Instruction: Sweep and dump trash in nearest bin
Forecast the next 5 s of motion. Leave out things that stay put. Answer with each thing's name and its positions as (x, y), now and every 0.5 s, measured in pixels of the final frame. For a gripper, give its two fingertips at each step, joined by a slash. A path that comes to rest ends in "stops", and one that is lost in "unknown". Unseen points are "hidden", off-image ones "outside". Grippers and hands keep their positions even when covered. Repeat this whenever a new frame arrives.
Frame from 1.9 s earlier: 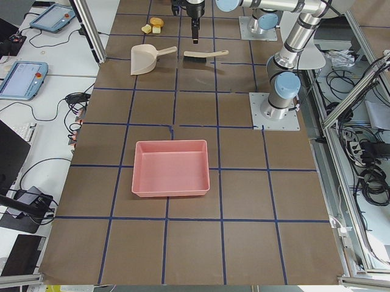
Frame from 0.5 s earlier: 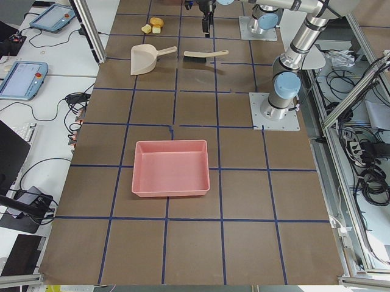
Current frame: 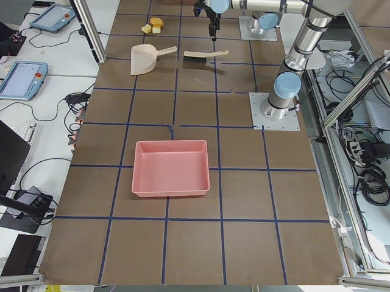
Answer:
beige hand brush with black bristles: (202, 56) (202, 56) (202, 56) (202, 56) (202, 54) (203, 53) (199, 50) (195, 47) (184, 48) (168, 53) (164, 45)
robot's left gripper: (214, 41)/(218, 31) (215, 50)/(219, 41) (217, 54)/(221, 45) (218, 58)/(222, 49) (217, 58)/(221, 50) (218, 57)/(219, 55) (216, 55)/(218, 53) (211, 51)/(212, 48) (207, 45)/(207, 41) (188, 54)/(189, 51) (184, 55)/(184, 51)
robot's right gripper: outside outside outside outside outside outside outside outside outside (178, 0)/outside (177, 19)/(174, 10)

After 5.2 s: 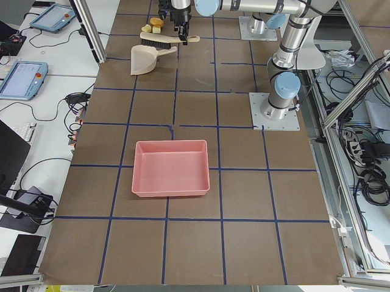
beige hand brush with black bristles: (164, 40) (169, 40) (174, 40) stops
beige dustpan: (147, 58) (147, 58) (147, 58) (147, 58) (147, 58) (147, 58) (147, 58) (147, 57) (146, 46) (145, 36) (144, 25)
robot's left gripper: (186, 46)/(186, 42) (191, 42)/(192, 38) (196, 42)/(196, 38) stops
robot's right gripper: (176, 30)/(172, 20) (173, 41)/(169, 31) (172, 49)/(170, 40) (171, 53)/(171, 45) (171, 56)/(171, 49) (170, 55)/(170, 50) (170, 55)/(170, 49) (170, 54)/(170, 50) (169, 52)/(169, 48) (166, 38)/(165, 35) (168, 13)/(167, 10)

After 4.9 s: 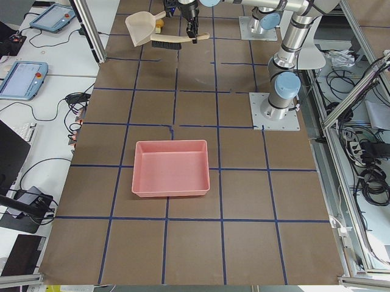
beige hand brush with black bristles: (174, 40) (174, 39) (171, 37) (165, 33) (159, 29) (156, 28) (161, 29) (162, 30) stops
beige dustpan: (144, 27) (149, 15) (153, 8) (158, 9) (162, 10) (163, 11) (159, 11) stops
robot's left gripper: (196, 43)/(196, 40) (195, 42)/(196, 38) (195, 33)/(196, 30) (188, 28)/(189, 26) (173, 26)/(174, 25) (172, 30)/(173, 28) (178, 31)/(178, 29) (178, 32)/(177, 30) (180, 30)/(179, 28) (181, 27)/(180, 24) (182, 25)/(181, 23)
robot's right gripper: (167, 17)/(166, 14) outside outside outside outside outside outside outside stops

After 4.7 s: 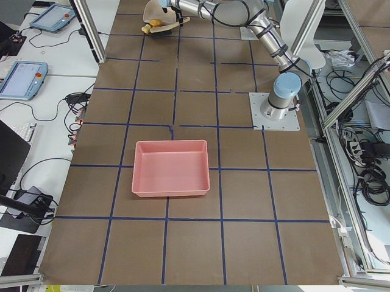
robot's left gripper: (182, 26)/(181, 24) (181, 25)/(180, 23) (180, 27)/(180, 25) (180, 28)/(180, 25) (181, 28)/(181, 26) (180, 27)/(179, 25) (179, 27)/(178, 25) (177, 28)/(176, 26) (175, 30)/(175, 28) stops

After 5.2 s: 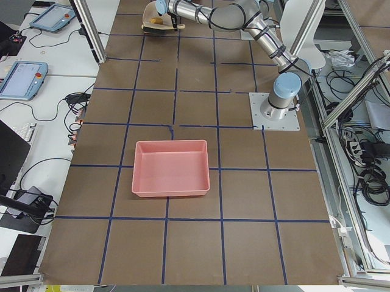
beige hand brush with black bristles: (160, 28) (161, 26) (162, 24) (164, 22) (167, 16) (171, 10) (166, 15) (159, 22) (152, 30) (156, 28) (161, 25)
orange bread roll: (157, 21) (157, 19) (157, 18) (157, 16) (157, 14) (157, 12) (156, 13) stops
robot's left gripper: (176, 31)/(176, 28) (178, 29)/(177, 26) (179, 30)/(179, 28) (179, 26)/(180, 23) (181, 23)/(183, 21) (182, 18)/(184, 16) (176, 15)/(178, 12) (169, 26)/(169, 24) (168, 30)/(168, 28) (171, 31)/(171, 29) (177, 29)/(178, 26)

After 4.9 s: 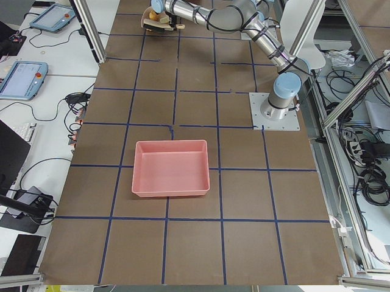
beige hand brush with black bristles: (160, 26) (167, 18) (174, 15) (182, 22) (190, 30) (195, 38) (198, 45) (201, 53) (202, 56) stops
beige dustpan: (158, 16) (158, 16) (158, 16) (157, 16) (156, 16) (156, 13) (157, 7) (158, 2) hidden hidden hidden
robot's left gripper: (176, 30)/(177, 27) (183, 24)/(185, 22) (186, 15)/(187, 13) (186, 16)/(188, 14) (201, 28)/(202, 26) (218, 45)/(218, 43) (222, 51)/(222, 49) (220, 54)/(220, 52) (220, 56)/(220, 53) stops

